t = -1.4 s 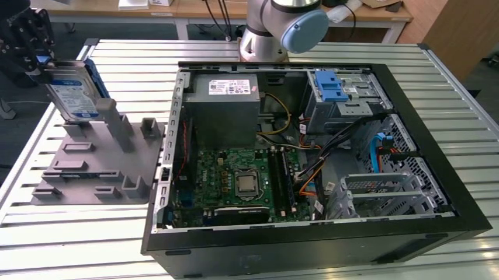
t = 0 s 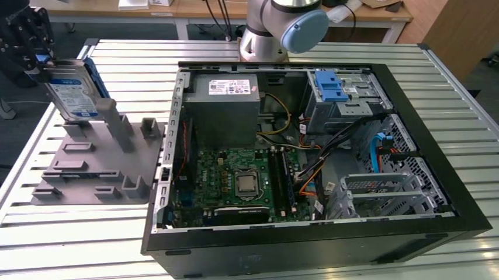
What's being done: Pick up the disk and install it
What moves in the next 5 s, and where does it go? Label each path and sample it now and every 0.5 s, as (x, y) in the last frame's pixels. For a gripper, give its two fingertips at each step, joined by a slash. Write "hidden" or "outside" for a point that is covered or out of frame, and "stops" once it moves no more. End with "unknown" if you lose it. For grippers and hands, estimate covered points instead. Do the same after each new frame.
hard disk in blue caddy: (76, 90) (75, 89) (74, 88) (74, 87) (73, 86) (72, 84) (70, 82) stops
black robot gripper: (44, 80)/(50, 70) (43, 79)/(49, 69) (42, 78)/(48, 68) (41, 76)/(47, 66) (40, 75)/(46, 65) (38, 73)/(44, 63) (37, 72)/(42, 61) stops

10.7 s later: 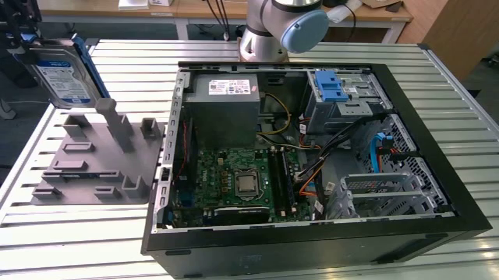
hard disk in blue caddy: (64, 72) (64, 72) (63, 71) (62, 69) (61, 67) (60, 66) (59, 64) (58, 63) (57, 61) stops
black robot gripper: (30, 61)/(35, 51) (29, 61)/(34, 51) (28, 59)/(33, 49) (27, 58)/(32, 47) (25, 56)/(31, 45) (24, 54)/(29, 44) (22, 52)/(28, 42) (21, 50)/(26, 40) (20, 48)/(25, 38) stops

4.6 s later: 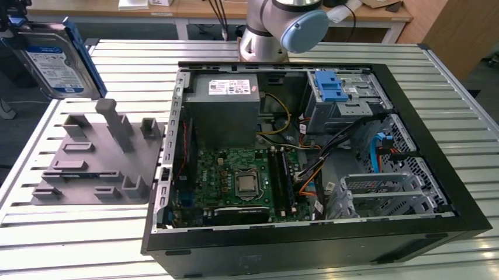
hard disk in blue caddy: (56, 60) (55, 59) (54, 57) (53, 56) (53, 55) (52, 54) (51, 53) stops
black robot gripper: (19, 47)/(24, 37) (17, 45)/(23, 35) (16, 44)/(22, 34) (15, 42)/(20, 32) (14, 41)/(19, 31) (13, 40)/(18, 30) (12, 39)/(18, 29) stops

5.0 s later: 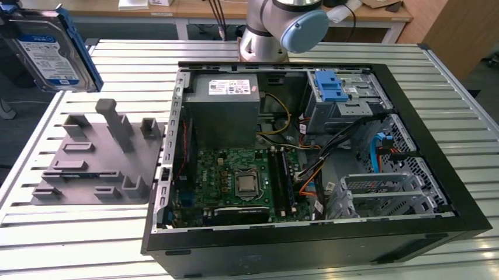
hard disk in blue caddy: (50, 50) (49, 49) (49, 48) (48, 47) (47, 46) (47, 45) (46, 44) (46, 43) (45, 42) stops
black robot gripper: (10, 36)/(16, 26) (10, 35)/(15, 25) (9, 33)/(14, 23) (8, 32)/(13, 22) (7, 31)/(13, 21) (7, 30)/(12, 20) (6, 29)/(11, 19) (5, 28)/(11, 18) (4, 26)/(10, 16) stops

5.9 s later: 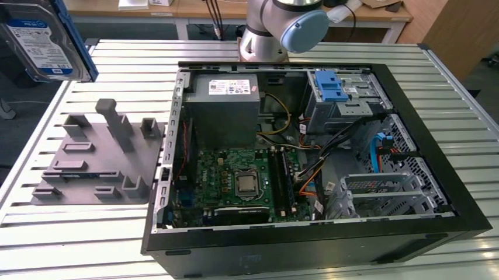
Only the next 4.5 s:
hard disk in blue caddy: (43, 38) (42, 37) (42, 36) (41, 35) (40, 34) (40, 33) (39, 32) stops

